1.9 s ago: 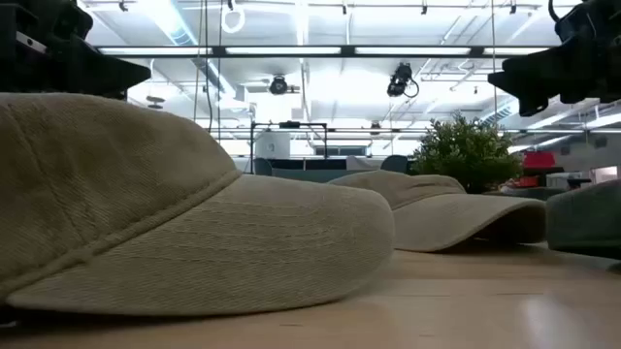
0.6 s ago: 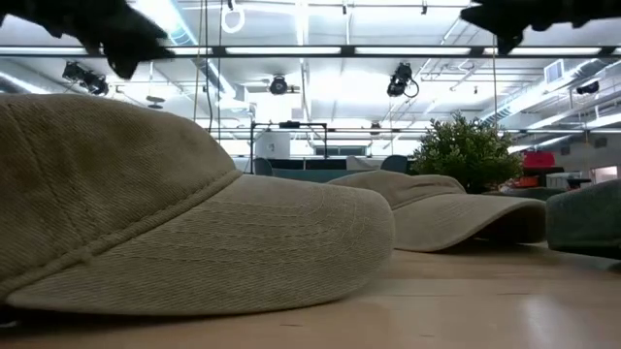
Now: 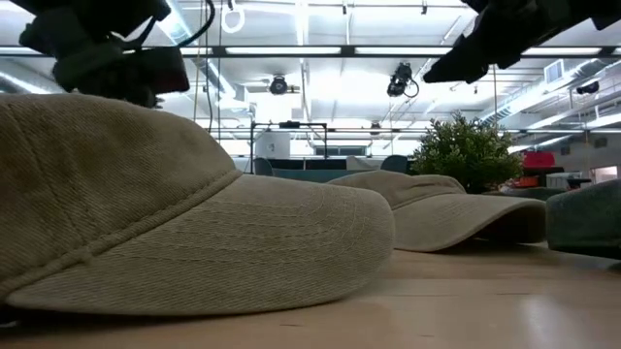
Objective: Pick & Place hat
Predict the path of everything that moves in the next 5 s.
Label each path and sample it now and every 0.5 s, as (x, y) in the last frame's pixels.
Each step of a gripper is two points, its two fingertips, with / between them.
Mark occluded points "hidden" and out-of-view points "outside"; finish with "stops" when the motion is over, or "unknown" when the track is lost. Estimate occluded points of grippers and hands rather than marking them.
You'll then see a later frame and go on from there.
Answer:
dark green cap: hidden hidden (225, 109) (160, 157) hidden hidden hidden hidden hidden hidden hidden
robot's left gripper: (170, 178)/(161, 171) (163, 210)/(158, 210) (214, 83)/(214, 83) (159, 131)/(160, 131) (174, 167)/(176, 167) (174, 183)/(176, 182) (201, 154)/(213, 148) (154, 146)/(164, 148) (134, 179)/(134, 179) (144, 179)/(144, 179) (204, 127)/(206, 127)
robot's right gripper: (432, 72)/(424, 80) (431, 76)/(423, 84) (431, 76)/(423, 83) (431, 74)/(422, 81) (432, 77)/(423, 83) (436, 87)/(426, 91) (436, 86)/(426, 90) (436, 87)/(426, 92) (437, 88)/(427, 92) (434, 83)/(424, 87) (467, 106)/(461, 112)

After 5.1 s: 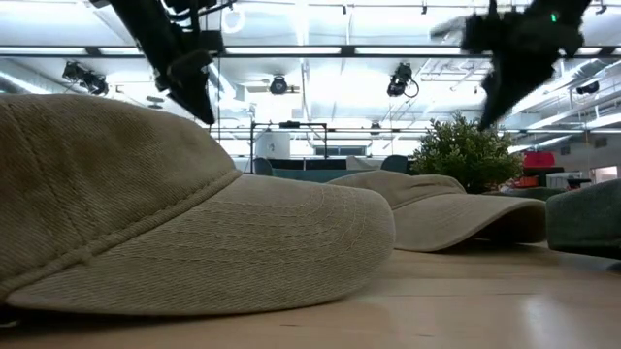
dark green cap: (529, 208) (529, 208) (527, 208) (488, 164) (407, 127) (362, 137) (354, 138) (338, 134) (294, 124) (190, 125) (141, 131)
teal bin: (330, 197) (330, 197) (330, 197) (330, 197) (323, 198) (312, 198) stops
robot's left gripper: (211, 122)/(214, 122) (226, 112)/(231, 112) (226, 112)/(230, 112) (228, 113)/(232, 111) (265, 71)/(265, 62) (290, 66)/(285, 60) (314, 109)/(309, 106) (308, 116)/(308, 115) (269, 89)/(270, 88) (190, 82)/(190, 82) (148, 129)/(150, 130)
robot's right gripper: (488, 132)/(483, 135) (509, 186)/(509, 185) (518, 214)/(520, 213) (482, 147)/(482, 147) (381, 90)/(381, 90) (352, 137)/(352, 137) (348, 122)/(348, 122) (339, 116)/(337, 117) (360, 118)/(355, 115) (371, 93)/(369, 91) (371, 94)/(370, 91)

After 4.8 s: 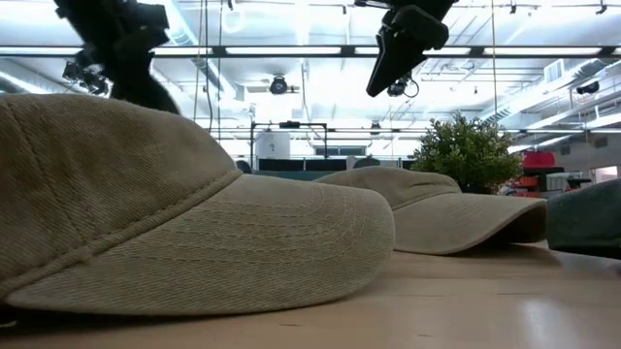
dark green cap: (606, 221) (606, 221) (606, 221) (606, 221) (606, 221) (606, 221) (606, 221) (606, 221) (606, 221) (605, 224) (602, 199)
robot's left gripper: (154, 108)/(155, 108) (155, 159)/(161, 159) (170, 124)/(183, 121) (159, 137)/(159, 137) (132, 201)/(132, 201) (144, 183)/(144, 183) (209, 113)/(211, 112) (228, 78)/(230, 72) (238, 58)/(240, 48) (238, 58)/(240, 48) (239, 36)/(235, 19)
robot's right gripper: (371, 94)/(370, 91) (370, 94)/(369, 91) (370, 94)/(368, 91) (370, 94)/(368, 91) (370, 94)/(368, 91) (403, 116)/(394, 118) (505, 96)/(487, 114) outside outside outside outside

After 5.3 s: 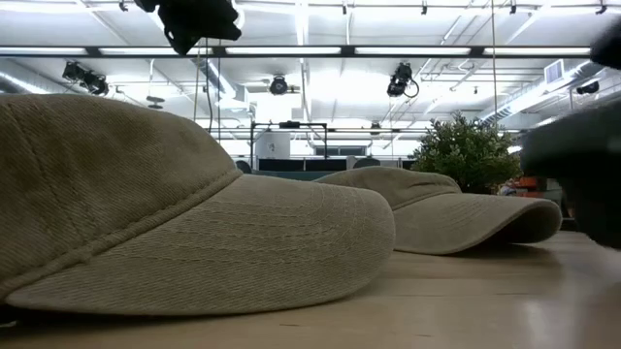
dark green cap: (600, 170) (524, 82) (412, 80) (344, 85) (333, 81) (328, 85) (273, 95) (211, 95) (177, 118) (155, 141) hidden
robot's left gripper: (239, 35)/(235, 19) outside (283, 51)/(279, 39) (301, 90)/(290, 76) (297, 85)/(288, 73) (286, 90)/(285, 89) (244, 60)/(244, 60) (195, 51)/(195, 51) (160, 86)/(160, 86) (146, 132)/(146, 133) (136, 144)/(137, 147)
robot's right gripper: outside outside (423, 23)/(423, 23) (379, 41)/(379, 41) (364, 55)/(363, 54) (362, 68)/(348, 63) (382, 67)/(353, 58) (407, 63)/(373, 60) (399, 75)/(368, 70) (390, 81)/(363, 76) (390, 81)/(362, 76)

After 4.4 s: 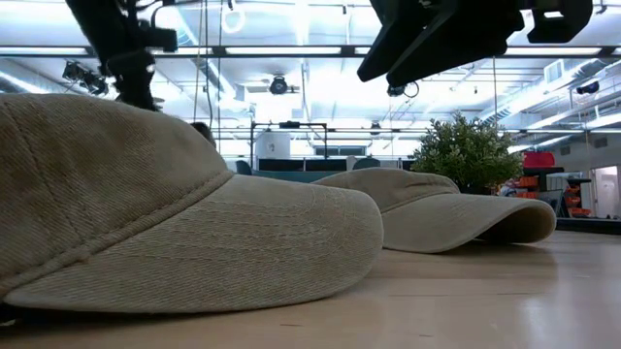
tan cap: (423, 211) (423, 211) (423, 211) (423, 211) (423, 211) (423, 211) (423, 211) (423, 211) (425, 213) (420, 212) (403, 156)
robot's left gripper: (155, 121)/(155, 121) (134, 145)/(134, 147) (173, 95)/(177, 94) (167, 139)/(167, 139) (130, 200)/(130, 200) (139, 197)/(139, 197) (183, 124)/(183, 124) (215, 82)/(215, 76) (243, 90)/(246, 83) stops
robot's right gripper: (390, 81)/(363, 76) (390, 81)/(363, 76) (389, 80)/(362, 76) (389, 80)/(362, 76) (389, 80)/(362, 76) (389, 79)/(362, 76) (386, 75)/(363, 77) (404, 101)/(384, 106) (386, 188)/(380, 187) (384, 209)/(382, 208) (374, 153)/(374, 153)

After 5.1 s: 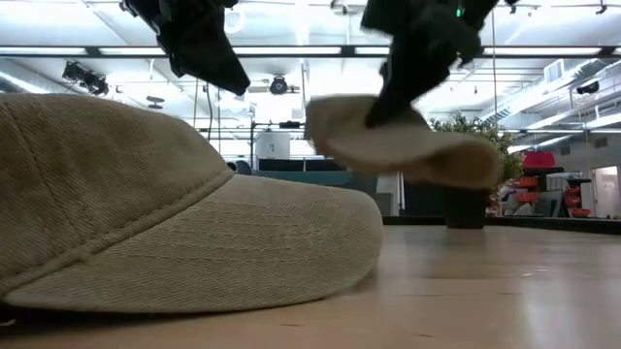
tan cap: (399, 142) (361, 128) (324, 115) (325, 151) (341, 170) (359, 182) stops
tan cap: (157, 210) (157, 210) (157, 210) (157, 210) (157, 210) (157, 210) (157, 210) (158, 211) (164, 211) (176, 212) (181, 213)
teal bin: (310, 198) (310, 198) (310, 198) (313, 198) (336, 198) (343, 198) stops
robot's left gripper: (243, 91)/(247, 85) (244, 81)/(246, 72) (244, 75)/(246, 64) (242, 76)/(244, 65) (241, 75)/(242, 64) (243, 81)/(238, 70) (225, 113)/(210, 101) (183, 99)/(153, 78) (183, 189)/(153, 182) (230, 129)/(202, 119) (226, 192)/(181, 193)
robot's right gripper: (369, 127)/(369, 127) (324, 20)/(324, 20) (316, 102)/(316, 102) (320, 146)/(320, 146) (338, 169)/(338, 168) (343, 177)/(338, 167) (352, 131)/(345, 125) (384, 123)/(373, 123) (405, 99)/(390, 106) (424, 88)/(403, 98) (423, 87)/(402, 97)

